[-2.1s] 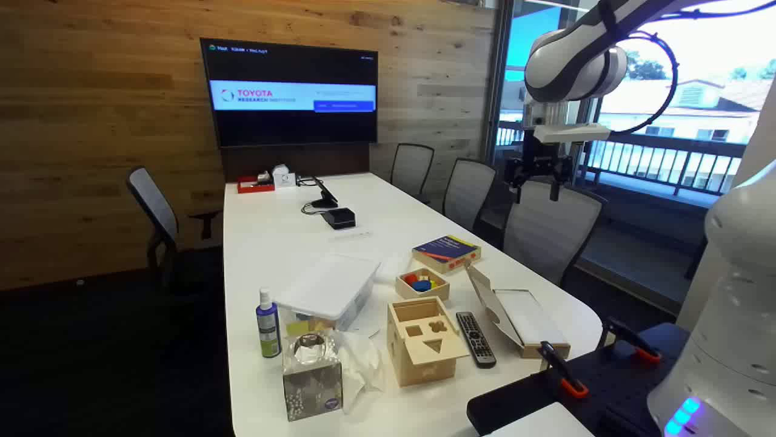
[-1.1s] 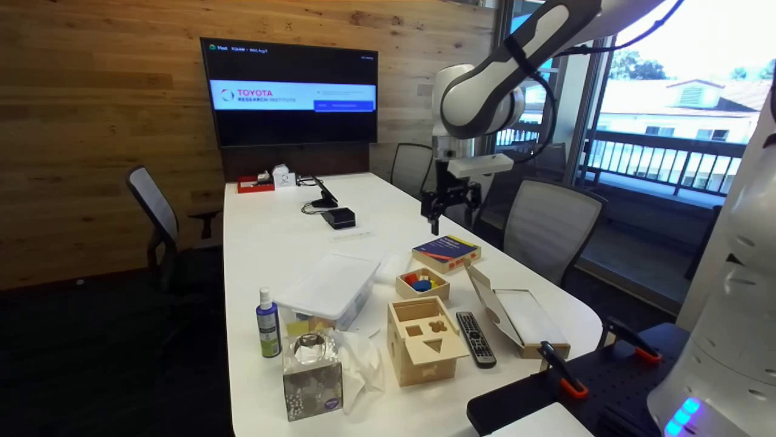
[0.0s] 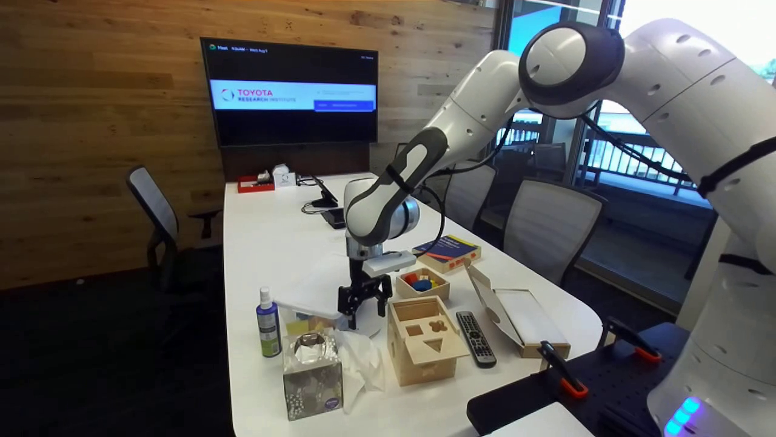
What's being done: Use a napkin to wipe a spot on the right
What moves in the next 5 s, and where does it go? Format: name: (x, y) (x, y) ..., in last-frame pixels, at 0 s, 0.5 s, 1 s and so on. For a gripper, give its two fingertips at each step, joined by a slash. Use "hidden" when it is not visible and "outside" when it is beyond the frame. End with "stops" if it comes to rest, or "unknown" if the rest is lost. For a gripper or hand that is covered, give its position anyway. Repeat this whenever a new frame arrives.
white paper napkin: (360, 358) (360, 358) (360, 359) (361, 360) (362, 358) (361, 340) (373, 294) (395, 271) (424, 273) (456, 284) (464, 293)
silver patterned tissue box: (313, 375) (313, 375) (309, 371) (304, 364) (285, 368) stops
gripper: (380, 316)/(353, 327) (368, 336)/(343, 346) (356, 338)/(339, 343) (343, 337)/(342, 337) (348, 351)/(348, 351) (349, 317)/(349, 317) (373, 262)/(373, 262) (403, 237)/(402, 237) (440, 241)/(439, 241) (479, 257)/(478, 257) (485, 292)/(485, 292)

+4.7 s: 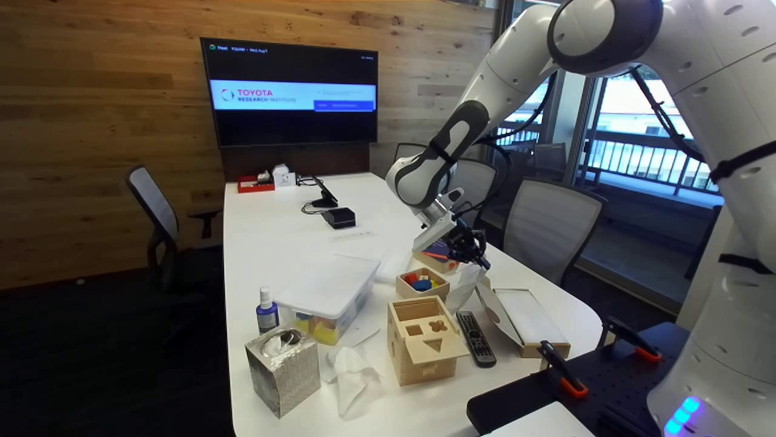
white paper napkin: (467, 288) (462, 296) (459, 305) (466, 316) (471, 322) (475, 330) (483, 345) (483, 348) (483, 344) (483, 340) (475, 334)
gripper: (487, 269)/(487, 269) (478, 295)/(478, 295) (456, 285)/(456, 285) (464, 307)/(464, 307) (467, 322)/(467, 322) (475, 332)/(474, 332) (482, 350)/(481, 350) (482, 345)/(481, 345) (479, 335)/(479, 335) (484, 329)/(484, 330) (483, 316)/(483, 316)

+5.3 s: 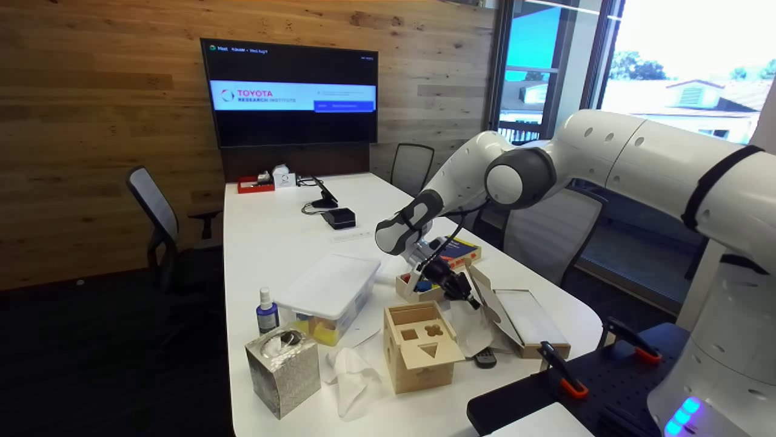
white paper napkin: (470, 330) (467, 326) (463, 322) (463, 321) (464, 323) (472, 340) (480, 352) (484, 358) (484, 357) (483, 350) (478, 342)
gripper: (477, 309)/(477, 309) (466, 297)/(466, 297) (460, 292)/(459, 292) (450, 290)/(450, 290) (447, 298)/(447, 298) (456, 315)/(456, 316) (468, 332)/(468, 332) (476, 352)/(476, 352) (476, 345)/(476, 346) (473, 326)/(473, 326) (468, 317)/(468, 317)

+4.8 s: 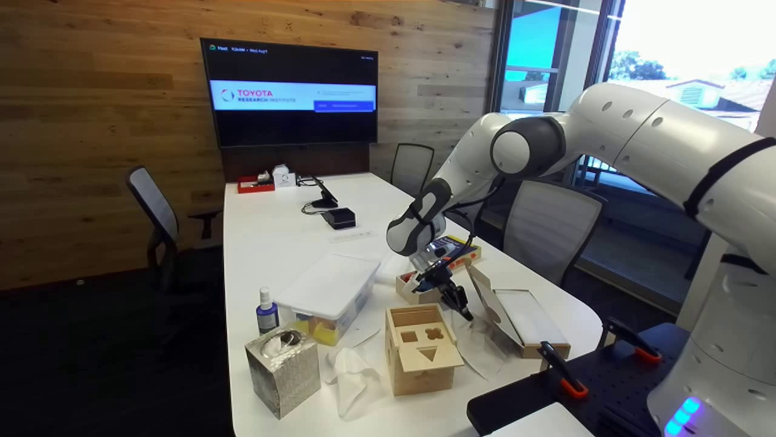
white paper napkin: (481, 346) (472, 337) (459, 319) (424, 283) (393, 292) (366, 313) (357, 339) (361, 346) stops
gripper: (470, 321)/(470, 321) (464, 309)/(464, 309) (444, 291)/(444, 291) (418, 256)/(418, 256) (393, 259)/(393, 259) (366, 296)/(365, 296) (357, 312)/(357, 312) (380, 315)/(371, 315) (395, 303)/(371, 303) (412, 277)/(379, 279) (434, 259)/(400, 264)

